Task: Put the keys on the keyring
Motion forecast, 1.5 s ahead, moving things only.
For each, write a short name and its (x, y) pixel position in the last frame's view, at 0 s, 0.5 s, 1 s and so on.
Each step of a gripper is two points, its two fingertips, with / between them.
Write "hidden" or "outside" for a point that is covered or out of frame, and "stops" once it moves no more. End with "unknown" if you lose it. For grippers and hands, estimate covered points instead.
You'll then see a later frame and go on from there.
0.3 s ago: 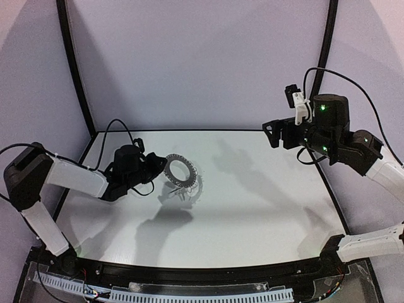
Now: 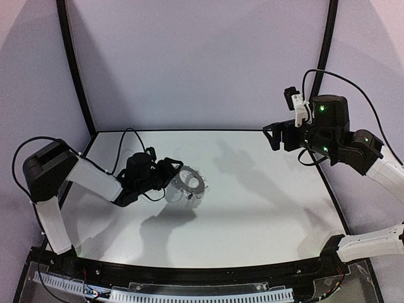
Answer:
left gripper: (182, 163)/(177, 172) (166, 138)/(171, 149) (117, 145)/(127, 157) (74, 156)/(86, 169)
right gripper: (263, 129)/(275, 149) (273, 136)/(281, 151) (285, 148)/(290, 161) (295, 157)/(297, 170)

